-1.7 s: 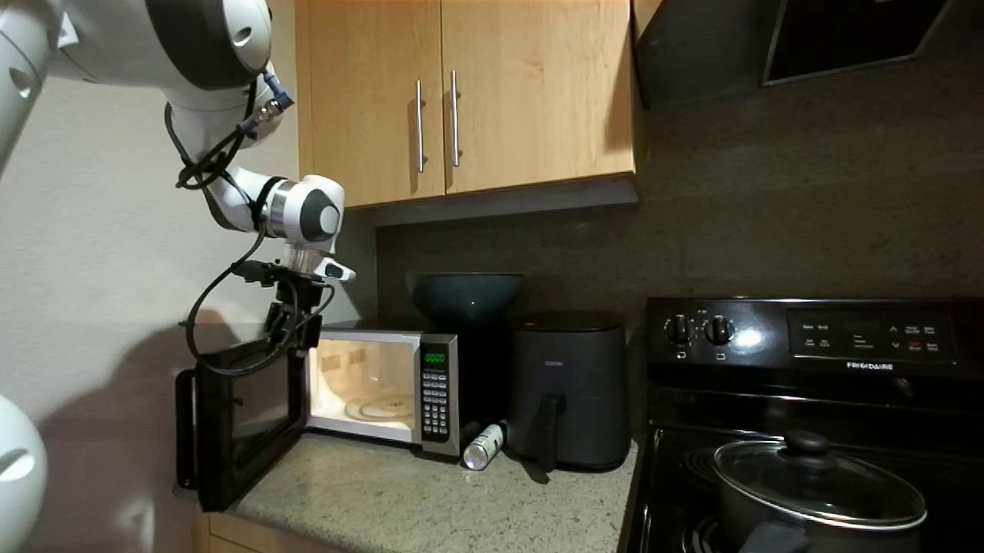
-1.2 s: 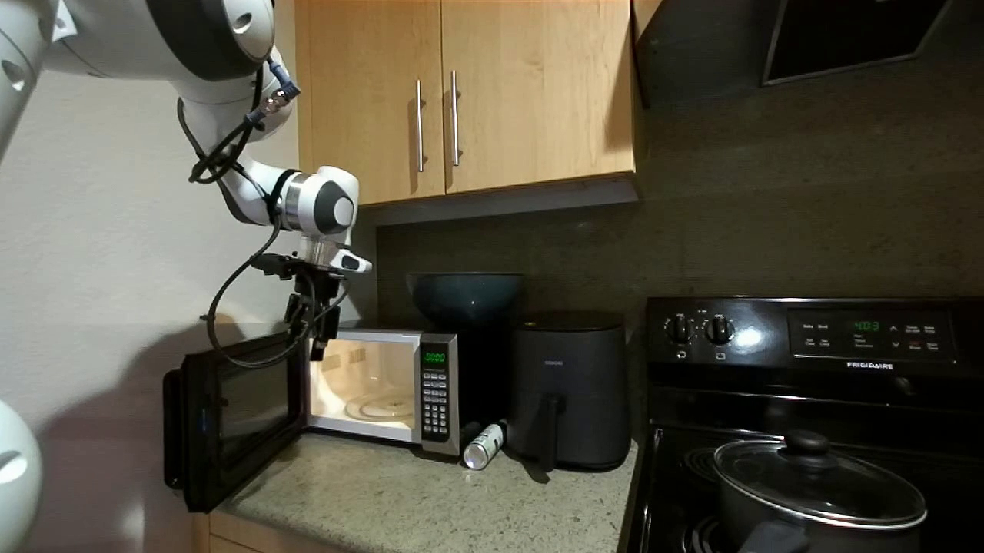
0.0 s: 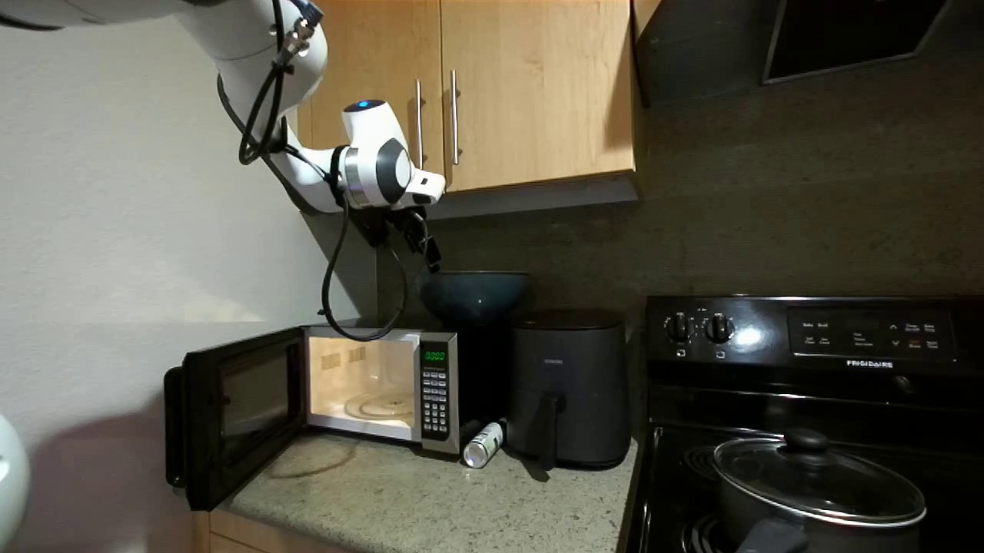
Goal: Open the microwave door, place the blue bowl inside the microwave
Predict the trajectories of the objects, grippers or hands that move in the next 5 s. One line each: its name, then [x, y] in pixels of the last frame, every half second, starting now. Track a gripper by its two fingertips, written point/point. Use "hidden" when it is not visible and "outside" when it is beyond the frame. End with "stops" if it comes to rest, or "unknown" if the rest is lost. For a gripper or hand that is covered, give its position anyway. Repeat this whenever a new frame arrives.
gripper: [434, 272]/[417, 252] [428, 271]/[414, 250] [413, 287]/[408, 263] [426, 266]/[423, 239] [423, 275]/[427, 246] [428, 295]/[434, 267] [426, 301]/[428, 274] [423, 281]/[422, 255] [430, 274]/[429, 248] [442, 278]/[442, 253] [431, 293]/[434, 270]

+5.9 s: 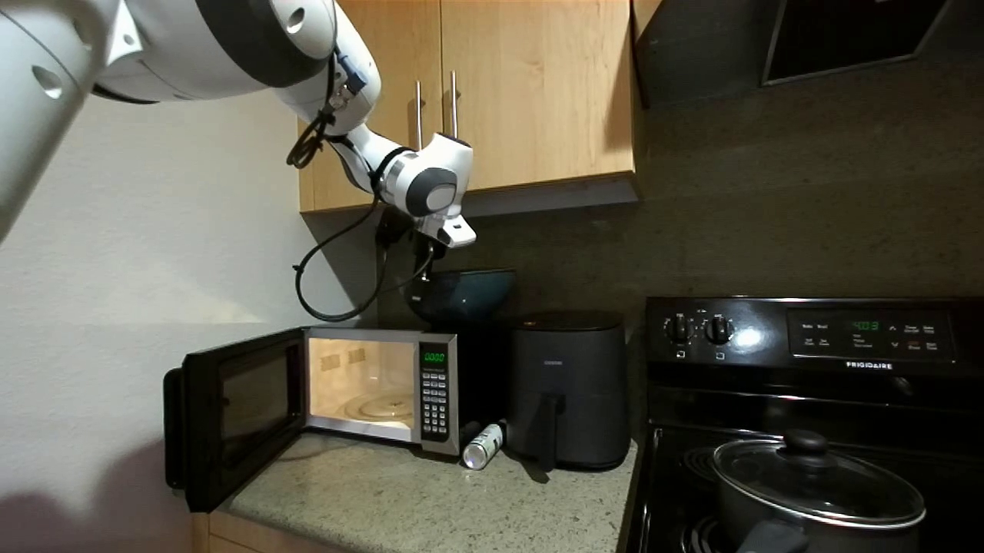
blue bowl: [460, 296] [359, 298] [305, 326] [302, 356] [305, 374] [313, 393] [328, 394] [341, 391] [342, 389] [348, 385] [341, 391]
black microwave door: [240, 416] [234, 416] [217, 416] [208, 415] stops
gripper: [415, 307]/[416, 296] [346, 321]/[346, 320] [320, 339]/[320, 337] [323, 372]/[322, 370] [320, 381]/[319, 380] [321, 414]/[321, 413] [348, 415]/[348, 414] [358, 411]/[357, 409] [360, 414]/[360, 412] [357, 406]/[357, 404] [360, 418]/[359, 415]

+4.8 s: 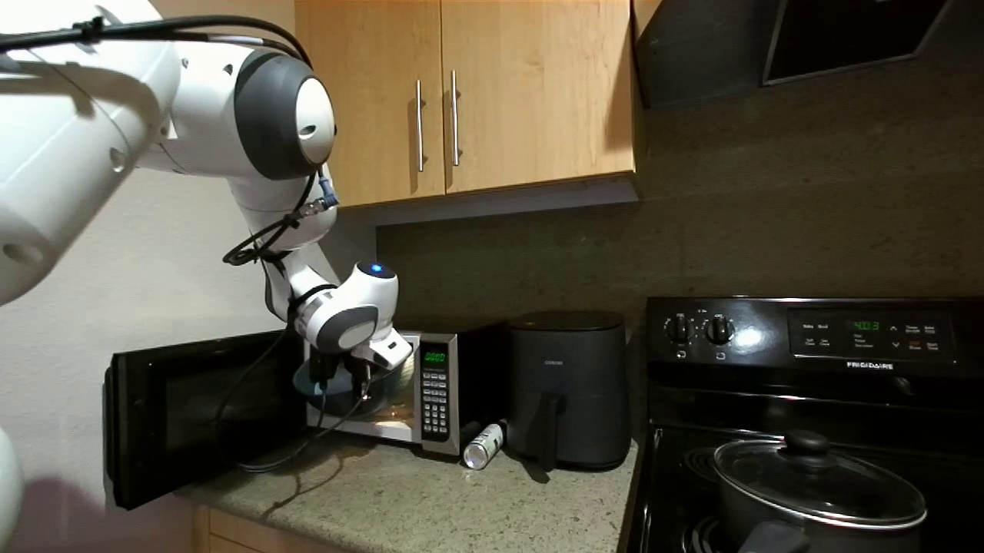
blue bowl: [351, 383] [326, 403] [305, 427] [300, 433] [307, 429] [309, 432] [310, 429] [321, 411] [334, 398] [345, 393] [355, 389]
gripper: [357, 409]/[357, 406] [370, 423]/[368, 412] [372, 430]/[370, 406] [368, 436]/[364, 409] [348, 475]/[341, 455] [345, 466]/[342, 457] [348, 453]/[347, 450] [353, 435]/[352, 431] [372, 410]/[371, 406] [382, 395]/[381, 391] [381, 394]/[380, 390]

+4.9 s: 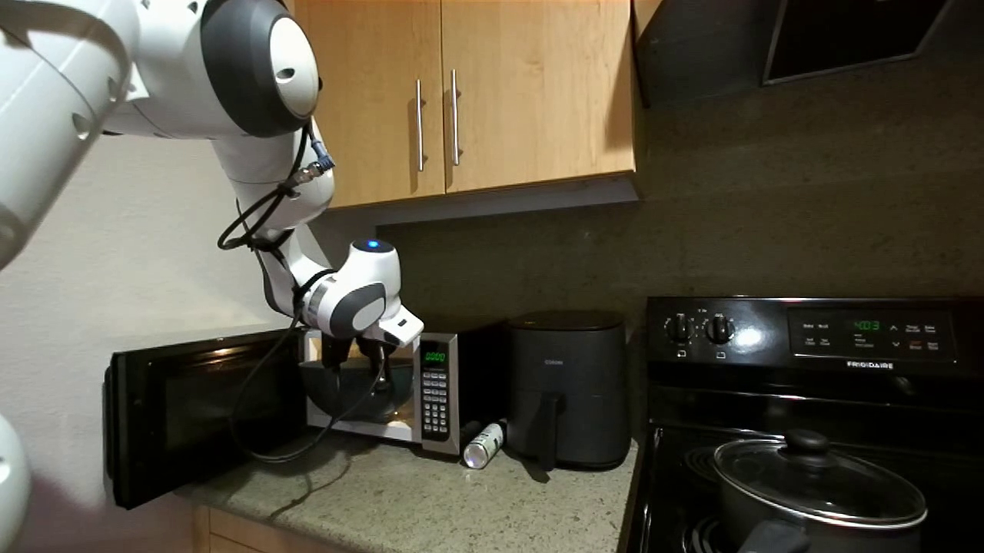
blue bowl: [355, 389] [357, 391] [358, 392] [344, 402] [330, 412] stops
gripper: [381, 393]/[381, 389] [381, 401]/[381, 398] [388, 401]/[388, 397] [404, 409]/[399, 392] [404, 417]/[396, 388] [384, 438]/[375, 415] [361, 433]/[347, 422] [351, 435]/[338, 425] [335, 477]/[328, 456] [314, 480]/[305, 458] [293, 486]/[281, 463]

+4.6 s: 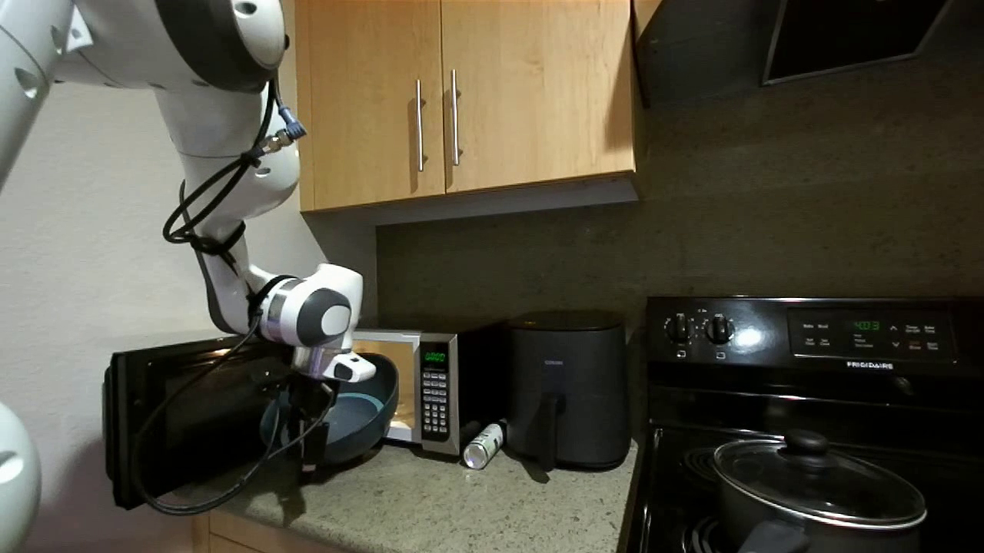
blue bowl: [329, 410] [329, 410] [329, 410] [329, 410] [329, 410] [326, 411] [326, 405] [341, 387] [351, 382] [355, 386] [364, 381]
gripper: [303, 484]/[293, 461] [295, 480]/[283, 457] [303, 445]/[292, 421] [304, 459]/[297, 434] [318, 471]/[312, 446] [328, 471]/[324, 454] [332, 453]/[331, 449] [341, 418]/[341, 415] [340, 406]/[341, 402] [348, 420]/[349, 418] [362, 402]/[363, 399]

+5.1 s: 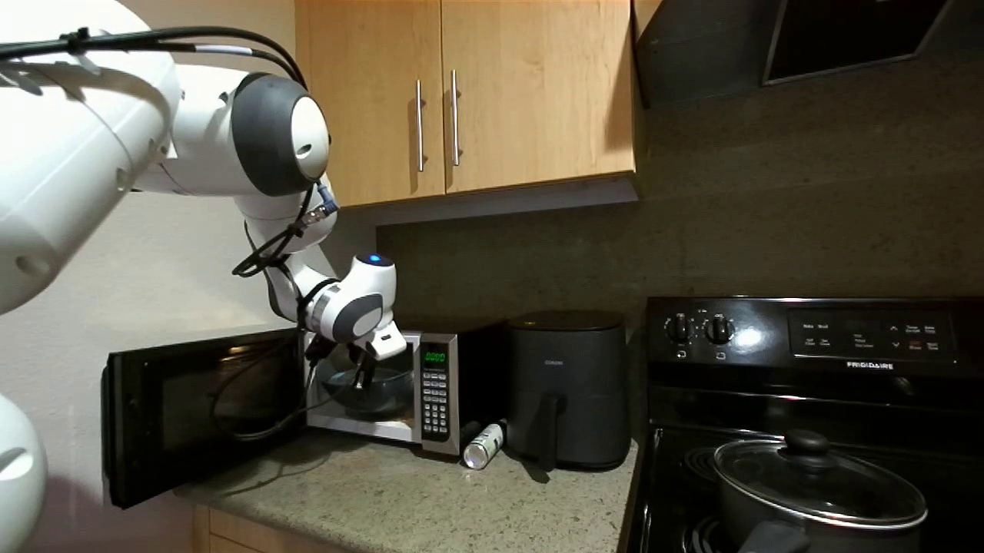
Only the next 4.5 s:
gripper: [363, 401]/[364, 398] [369, 393]/[375, 378] [338, 419]/[348, 397] [343, 421]/[349, 400] [363, 396]/[364, 383] [368, 386]/[368, 375] [361, 388]/[361, 361] [346, 384]/[347, 351] [329, 380]/[332, 348] [297, 386]/[304, 355]

